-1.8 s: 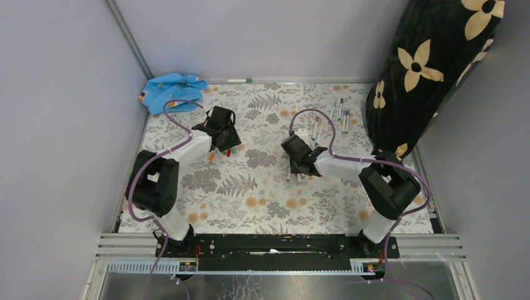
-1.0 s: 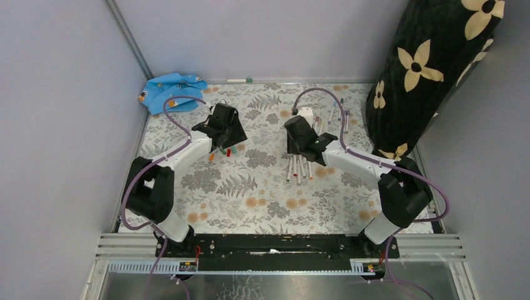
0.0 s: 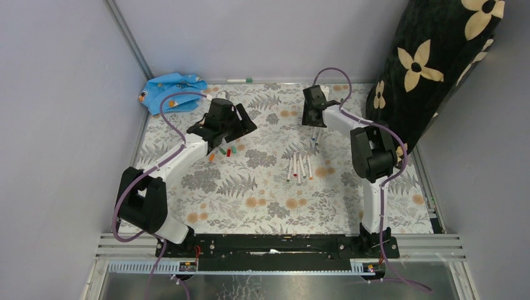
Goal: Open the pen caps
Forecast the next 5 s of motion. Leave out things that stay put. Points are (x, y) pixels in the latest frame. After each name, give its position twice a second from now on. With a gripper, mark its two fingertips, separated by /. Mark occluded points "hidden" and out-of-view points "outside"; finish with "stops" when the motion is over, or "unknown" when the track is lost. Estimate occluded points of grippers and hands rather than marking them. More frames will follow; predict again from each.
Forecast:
white pen with blue end: (315, 130) (312, 129) (312, 132) (306, 133) (285, 143) (270, 153) (265, 154) stops
pinkish-brown pen cap: hidden hidden hidden hidden (271, 137) (264, 139) (258, 141) (259, 140) (259, 140) hidden hidden
robot's left gripper: (241, 133)/(255, 126) (242, 132)/(256, 125) (241, 134)/(255, 128) (244, 134)/(258, 127) (251, 137)/(264, 130) (255, 136)/(267, 128) (257, 137)/(267, 129) (260, 139)/(265, 134) (262, 137)/(263, 136) stops
robot's right gripper: (308, 123)/(319, 124) (307, 128)/(317, 129) (311, 128)/(313, 129) (307, 134)/(308, 134) (283, 143)/(285, 143) (268, 152)/(270, 151) (264, 154)/(266, 153) (262, 151)/(263, 150) (261, 151)/(263, 151) (260, 152)/(263, 151) (256, 152)/(260, 150)

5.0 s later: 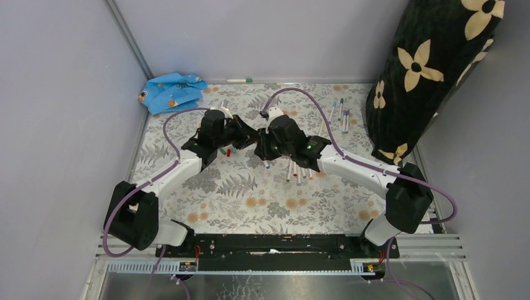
white pen with blue end: (263, 153) (263, 152) (275, 182) (274, 165) (280, 169) stops
pinkish-brown pen cap: hidden hidden (245, 120) (246, 144) (238, 156) stops
robot's left gripper: (263, 136)/(264, 135) (261, 133)/(261, 133) (246, 116)/(246, 116) (246, 139)/(247, 139) (238, 152)/(238, 152) (235, 154)/(239, 153) (232, 153)/(239, 151) (228, 143)/(237, 139) (234, 137)/(244, 132) (239, 138)/(249, 133) (239, 139)/(249, 135)
robot's right gripper: (256, 152)/(259, 150) (257, 150)/(258, 150) (269, 181)/(270, 181) (269, 162)/(270, 162) (278, 165)/(279, 165) (278, 167)/(279, 167) (278, 166)/(283, 165) (283, 160)/(290, 159) (310, 137)/(319, 138) (314, 132)/(323, 133) (315, 134)/(320, 135)

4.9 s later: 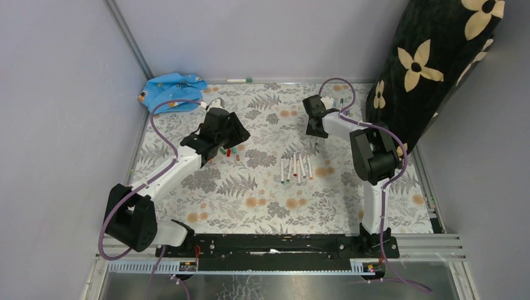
white pen with green end: (318, 133) (317, 137) (299, 141) (285, 145) (274, 149) (268, 151) (267, 151) (266, 151) (265, 151) (270, 165) (279, 174)
pale yellow pen cap: hidden hidden hidden (276, 134) (270, 137) (264, 139) (263, 139) hidden hidden (249, 119) (247, 131)
robot's left gripper: (239, 138)/(249, 134) (238, 141)/(248, 136) (244, 137)/(256, 132) (254, 137)/(265, 131) (260, 140)/(271, 133) (263, 139)/(269, 134) (265, 137)/(265, 136) (266, 138)/(266, 137) (266, 137)/(266, 136) (256, 129)/(257, 128) (247, 129)/(248, 129)
robot's right gripper: (314, 134)/(322, 135) (317, 138)/(317, 138) (295, 144)/(295, 144) (280, 150)/(280, 150) (271, 155)/(271, 155) (265, 153)/(265, 153) (265, 153)/(265, 153) (262, 152)/(266, 151) (260, 150)/(260, 150) (264, 165)/(265, 164) (274, 167)/(275, 167)

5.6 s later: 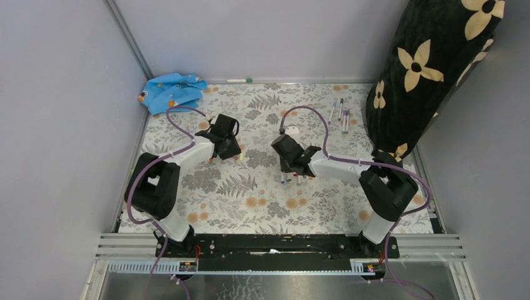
white pen with purple end: (332, 114) (332, 114) (332, 114) (332, 114) (332, 114) (332, 114) (331, 115) (307, 128) (276, 146) (262, 156) (260, 155)
light blue pen cap: (335, 104) (335, 104) (335, 104) hidden hidden hidden hidden hidden (270, 133) (255, 144) (252, 143)
robot's left gripper: (232, 155)/(237, 152) (230, 151)/(237, 148) (231, 145)/(240, 141) (238, 136)/(251, 130) (242, 136)/(255, 130) (244, 135)/(257, 128) (243, 133)/(256, 127) (242, 133)/(255, 127) (249, 135)/(261, 127) (253, 138)/(264, 130) (256, 139)/(263, 132)
robot's right gripper: (286, 165)/(287, 164) (284, 168)/(290, 167) (285, 144)/(293, 144) (313, 111)/(327, 114) (323, 109)/(336, 112) (327, 114)/(337, 116) (330, 116)/(330, 116) (307, 130)/(307, 130) (276, 148)/(276, 148) (263, 158)/(263, 158) (260, 157)/(260, 157)

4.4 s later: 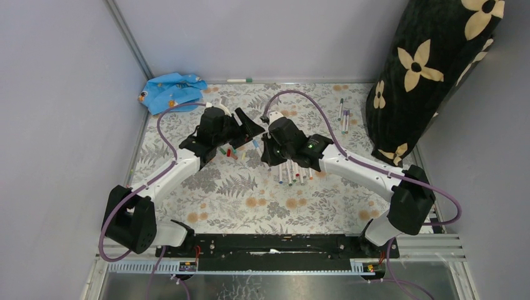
white pen with purple end: (263, 157) (260, 155) (260, 154) (260, 154) (261, 156) (262, 156) (263, 155) (264, 154) (268, 166) (272, 180) (273, 178)
robot's left gripper: (253, 137)/(264, 129) (255, 139)/(264, 132) (258, 138)/(262, 134) (258, 138)/(259, 137) (261, 140)/(262, 139) (258, 137)/(259, 136) (258, 140)/(259, 139) (256, 141)/(257, 140) (256, 142)/(257, 141) (232, 112)/(233, 111) (227, 149)/(229, 148)
robot's right gripper: (264, 158)/(264, 158) (260, 157)/(260, 157) (260, 155)/(260, 155) (260, 155)/(260, 155) (256, 154)/(259, 153) (257, 152)/(257, 152) (258, 155)/(258, 154) (256, 155)/(256, 155) (256, 157)/(256, 157) (271, 192)/(272, 192) (269, 173)/(269, 173)

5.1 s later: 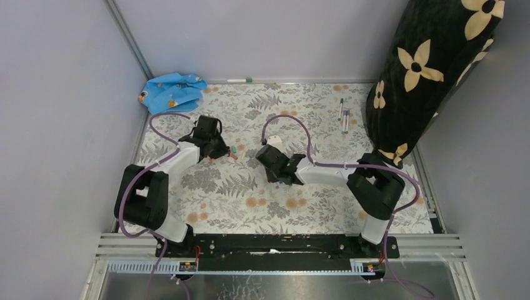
white pen with dark green cap: (340, 109) (340, 109) (340, 109) (340, 109) (340, 109) (340, 109) (340, 109) (339, 108) (336, 111) (325, 120) (298, 123)
robot's left gripper: (226, 151)/(227, 151) (223, 161)/(226, 159) (220, 160)/(227, 155) (218, 152)/(227, 146) (228, 144)/(238, 137) (237, 140)/(247, 133) (240, 140)/(250, 134) (240, 139)/(250, 133) (240, 139)/(250, 132) (240, 141)/(251, 134) (251, 142)/(261, 133)
robot's right gripper: (272, 174)/(272, 174) (273, 171)/(274, 170) (272, 169)/(277, 168) (274, 157)/(283, 156) (311, 109)/(324, 111) (329, 108)/(341, 111) (332, 109)/(345, 111) (334, 108)/(344, 111) (336, 112)/(337, 112) (327, 124)/(327, 124) (292, 139)/(292, 139)

